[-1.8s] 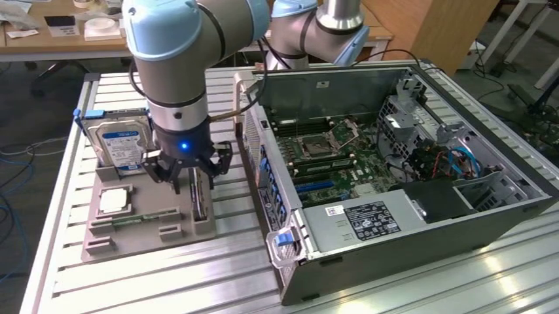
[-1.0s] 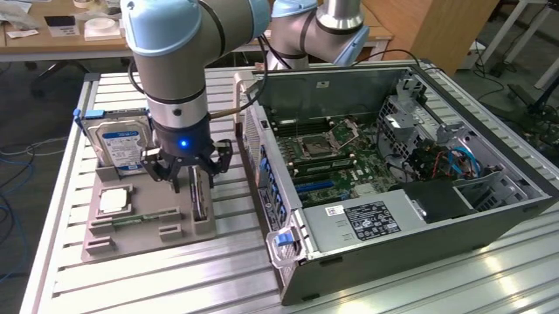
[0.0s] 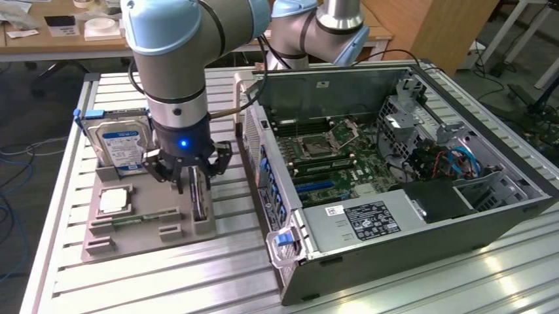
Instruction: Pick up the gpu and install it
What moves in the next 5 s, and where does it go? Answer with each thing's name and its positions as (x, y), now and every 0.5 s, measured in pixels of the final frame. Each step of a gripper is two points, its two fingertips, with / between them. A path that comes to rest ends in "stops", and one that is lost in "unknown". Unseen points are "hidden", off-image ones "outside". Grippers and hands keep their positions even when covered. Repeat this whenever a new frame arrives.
gripper: (207, 186)/(180, 190) (205, 186)/(182, 189) (205, 184)/(182, 187) (205, 183)/(182, 186) (204, 183)/(182, 186) (203, 184)/(184, 186) (203, 184)/(184, 186) (202, 184)/(185, 186) (201, 184)/(187, 186) stops

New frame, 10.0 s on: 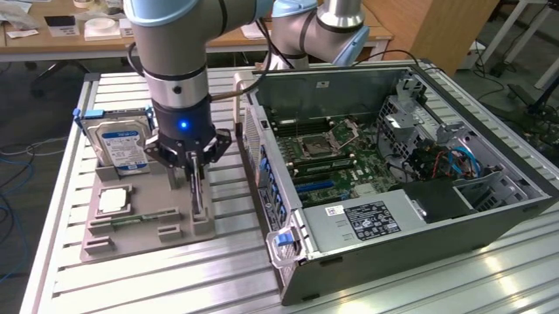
graphics card: (196, 181) (195, 180) (195, 178) (194, 175) (194, 172) (193, 169) (193, 166) (192, 163) (192, 160) (191, 157) (191, 153)
gripper: (199, 175)/(189, 177) (199, 174)/(189, 176) (199, 172)/(188, 173) (199, 170)/(188, 171) (198, 167)/(187, 168) (198, 164)/(187, 166) (197, 162)/(187, 163) (197, 159)/(186, 160) (197, 156)/(186, 157) (196, 152)/(185, 154) (196, 149)/(184, 150)

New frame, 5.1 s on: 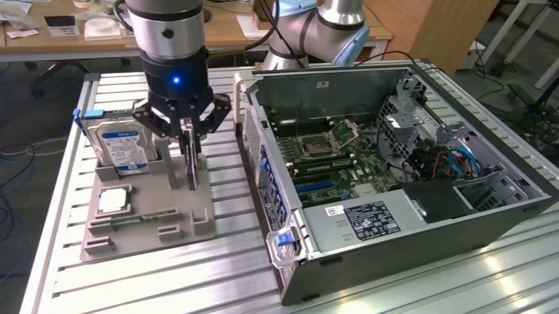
graphics card: (190, 153) (190, 149) (189, 143) (187, 128) (185, 117) (183, 108) (182, 99) (181, 91) (180, 83) stops
gripper: (196, 148)/(184, 149) (195, 145)/(184, 146) (195, 141)/(183, 142) (193, 128)/(181, 129) (192, 115)/(179, 116) (191, 108)/(178, 109) (190, 101)/(176, 101) (189, 93)/(175, 94) (188, 85)/(174, 86) stops

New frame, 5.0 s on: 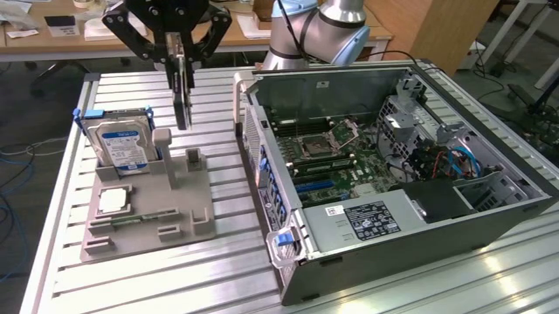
graphics card: (180, 81) (185, 81) (190, 80) (195, 80) (201, 79) (206, 79) (210, 78) (215, 78) (219, 78) (224, 78) (228, 77)
gripper: (188, 82)/(174, 83) (193, 82)/(179, 83) (197, 82)/(184, 82) (202, 82)/(189, 82) (207, 81)/(193, 82) (212, 81)/(198, 82) (216, 81)/(203, 81) (220, 80)/(207, 81) (224, 80)/(211, 81) (228, 80)/(215, 81) (231, 80)/(218, 80)

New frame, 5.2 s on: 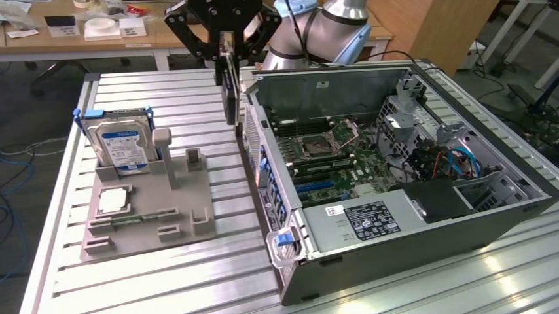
graphics card: (230, 77) (234, 77) (238, 77) (241, 76) (246, 76) (251, 76) (256, 76) (261, 76) (267, 76) (272, 75) (278, 75)
gripper: (233, 80)/(220, 80) (236, 79)/(223, 80) (240, 79)/(227, 80) (244, 79)/(232, 79) (248, 79)/(235, 79) (252, 78)/(240, 79) (257, 78)/(245, 79) (262, 78)/(250, 78) (269, 77)/(256, 78) (273, 77)/(261, 78) (278, 77)/(266, 77)

